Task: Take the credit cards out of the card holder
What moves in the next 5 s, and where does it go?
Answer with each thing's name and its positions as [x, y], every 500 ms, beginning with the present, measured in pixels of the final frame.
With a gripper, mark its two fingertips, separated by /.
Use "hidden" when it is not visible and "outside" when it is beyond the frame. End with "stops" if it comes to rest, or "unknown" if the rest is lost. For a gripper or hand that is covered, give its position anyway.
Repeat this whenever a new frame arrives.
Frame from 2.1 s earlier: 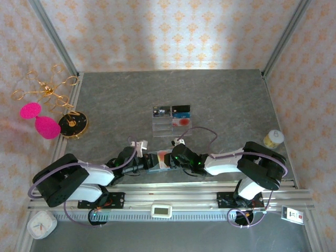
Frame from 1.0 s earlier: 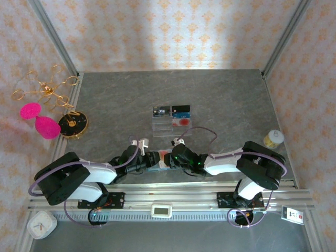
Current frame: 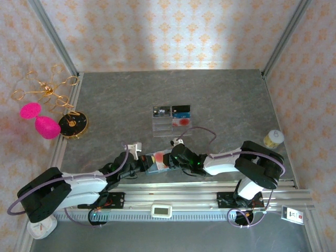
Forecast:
robot's left gripper: [154, 158]/[154, 158] [153, 159]/[155, 158] [151, 152]/[154, 151] [153, 155]/[156, 154] [152, 158]/[155, 157] [155, 157]/[159, 156] [154, 158]/[158, 157] [156, 159]/[156, 159] stops

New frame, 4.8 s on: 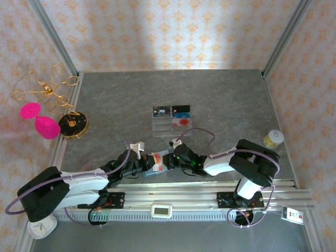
red and white card: [157, 162] [158, 146] [169, 126] [186, 113] [186, 120] [185, 121] [183, 122] stops
robot's left gripper: [156, 159]/[156, 159] [155, 147]/[155, 147] [170, 124]/[170, 124] [188, 110]/[188, 110] [189, 122]/[189, 122] [188, 120]/[188, 120] [186, 120]/[186, 120] [184, 123]/[184, 123] [184, 122]/[184, 122] [188, 120]/[188, 120] [185, 122]/[185, 122]
robot's right gripper: [163, 158]/[164, 158] [167, 158]/[169, 158] [183, 150]/[186, 150] [193, 156]/[196, 156] [197, 156]/[200, 156] stops

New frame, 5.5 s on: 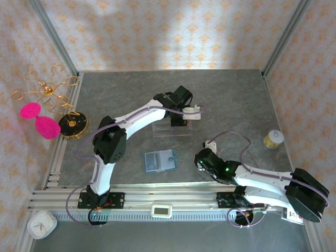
robot's left gripper: [183, 119]/[183, 119] [183, 120]/[183, 120] [185, 116]/[185, 119] [179, 103]/[181, 107] [149, 139]/[152, 140] [138, 139]/[141, 139] [139, 141]/[142, 141] [145, 151]/[145, 151] [155, 160]/[155, 160] [170, 155]/[170, 155] [156, 155]/[156, 155]
robot's right gripper: [198, 157]/[201, 157] [198, 157]/[201, 157] [196, 156]/[201, 156] [186, 155]/[192, 154] [161, 163]/[167, 160] [149, 162]/[155, 158] [152, 159]/[152, 159] [160, 159]/[160, 159] [159, 158]/[162, 157] [174, 157]/[178, 156] [175, 154]/[176, 154]

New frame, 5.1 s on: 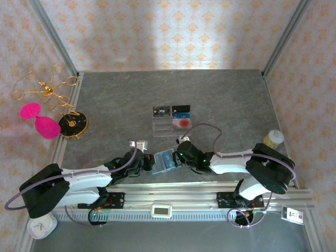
robot's left gripper: [154, 157]/[154, 157] [159, 150]/[159, 150] [161, 152]/[161, 152] [160, 152]/[163, 152] [159, 154]/[162, 154] [160, 155]/[162, 154] [158, 156]/[158, 156] [157, 156]/[159, 156] stops

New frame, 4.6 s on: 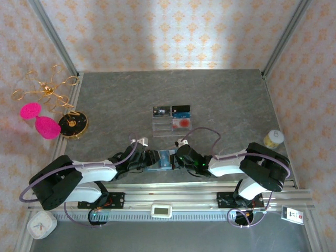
blue credit card: [165, 159] [164, 159] [163, 160] [161, 160] [159, 161] [158, 156] [162, 138] [168, 114] [182, 112] [181, 114] [181, 115]
robot's left gripper: [156, 156]/[159, 155] [159, 155]/[161, 154] [157, 155]/[157, 155] [156, 154]/[156, 154] [155, 158]/[157, 157] [156, 158]/[156, 158] [154, 142]/[154, 142] [167, 116]/[167, 116] [183, 109]/[183, 109] [186, 112]/[186, 112] [185, 113]/[185, 113]
robot's right gripper: [171, 157]/[171, 157] [171, 157]/[171, 157] [170, 158]/[170, 158] [170, 158]/[171, 157] [168, 158]/[169, 158] [167, 158]/[168, 158] [174, 156]/[177, 155] [193, 147]/[197, 147] [196, 150]/[200, 150] [201, 150]/[205, 150] [201, 151]/[205, 151]

